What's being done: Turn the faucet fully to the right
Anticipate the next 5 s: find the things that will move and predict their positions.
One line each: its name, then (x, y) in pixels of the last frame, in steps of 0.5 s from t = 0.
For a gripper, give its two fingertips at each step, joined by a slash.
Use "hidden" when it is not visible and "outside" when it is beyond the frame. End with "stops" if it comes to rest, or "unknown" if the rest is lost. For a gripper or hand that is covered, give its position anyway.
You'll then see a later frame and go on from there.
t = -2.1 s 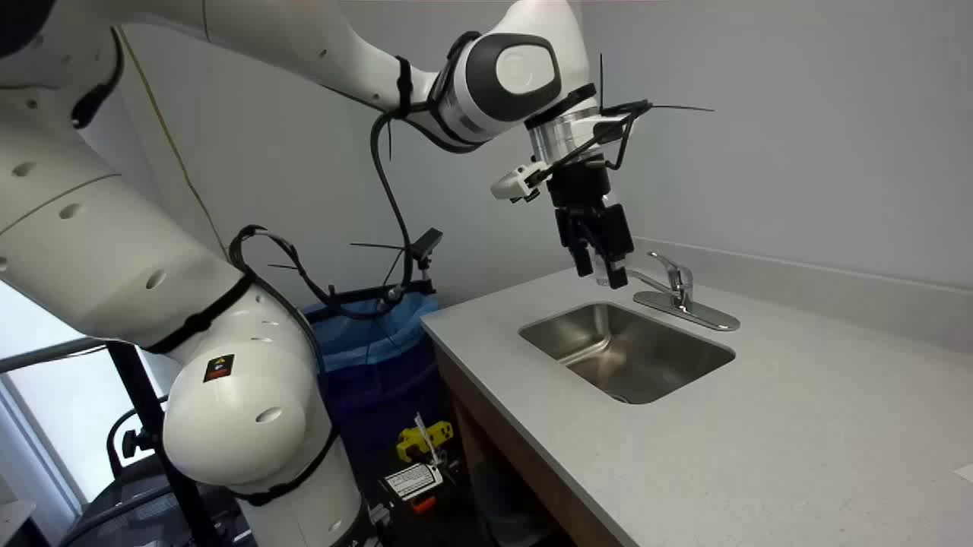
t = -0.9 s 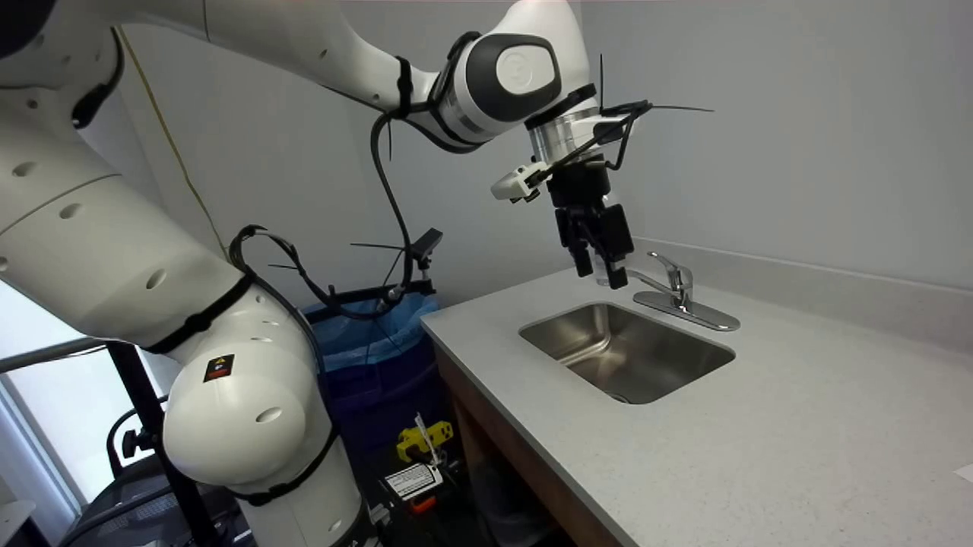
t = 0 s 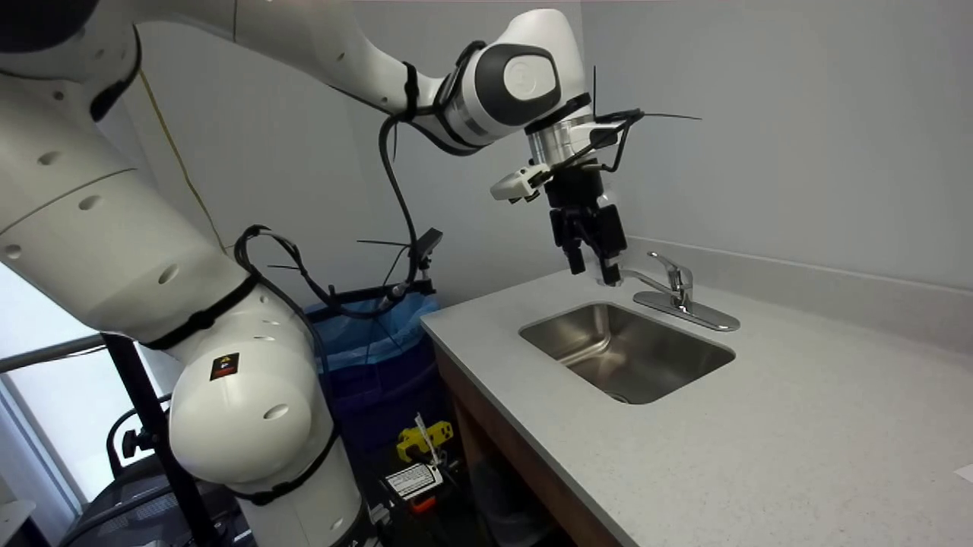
gripper: (613, 281)/(581, 273) (611, 279)/(580, 272) (629, 286)/(598, 278) (648, 294)/(617, 284) (666, 294)/(635, 285) (657, 291)/(636, 284) (632, 287)/(629, 285) (608, 283)/(608, 282) (586, 277)/(585, 277) (578, 264)/(578, 264) (582, 260)/(582, 260)

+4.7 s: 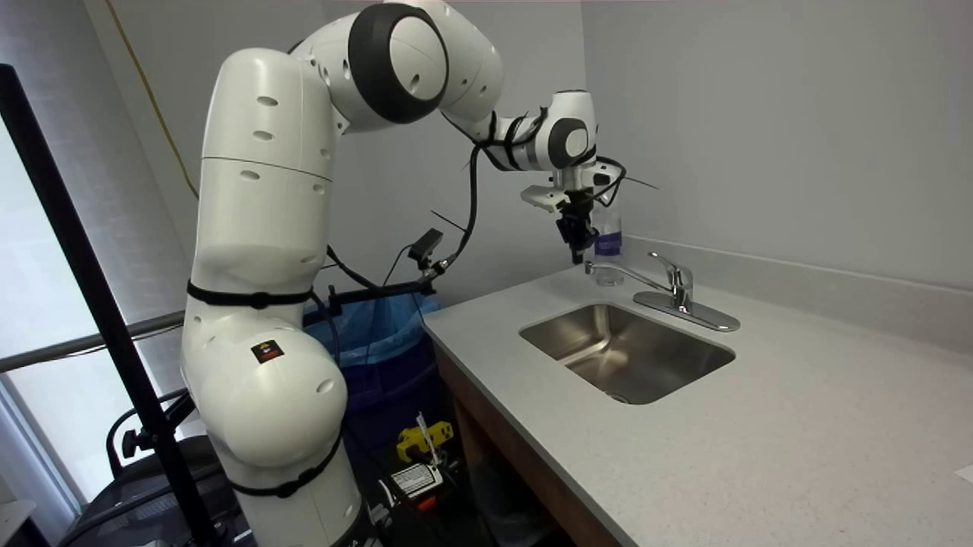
chrome faucet spout: (631, 275) (631, 275) (631, 275) (631, 275) (635, 277) (645, 281) (658, 284) (670, 288) (683, 290) (700, 286) (716, 283)
gripper: (579, 262)/(578, 262) (587, 258)/(587, 258) (599, 256)/(599, 255) (596, 261)/(596, 261) (603, 273)/(603, 273) (615, 280)/(615, 280) (631, 285)/(631, 285) (647, 288)/(647, 288) (677, 291)/(677, 291) (699, 293)/(698, 293) (716, 292)/(716, 291)

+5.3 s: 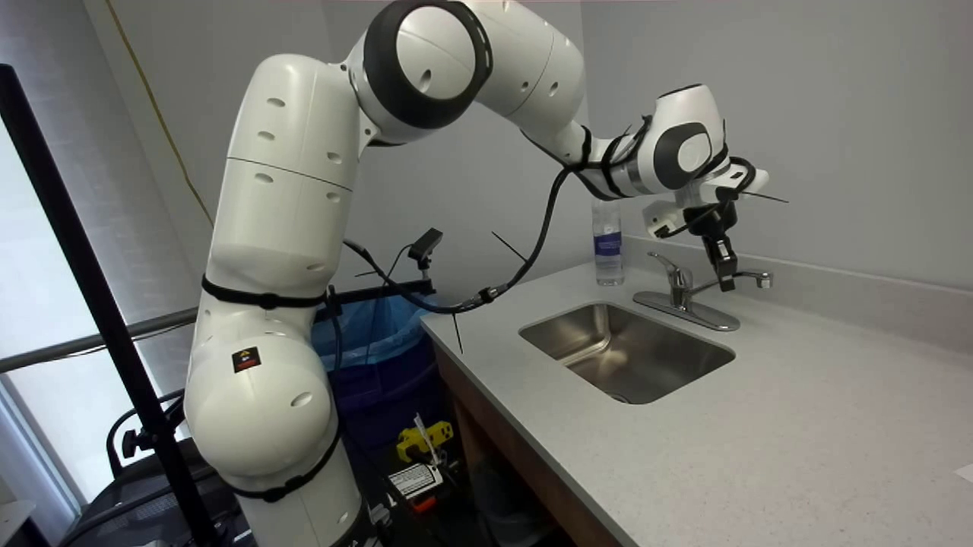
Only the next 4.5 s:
gripper: (728, 289)/(727, 289) (741, 285)/(741, 285) (740, 284)/(740, 284) (724, 273)/(723, 273) (693, 234)/(693, 234) (634, 206)/(634, 206) (625, 207)/(608, 194) (633, 201)/(603, 179) stops

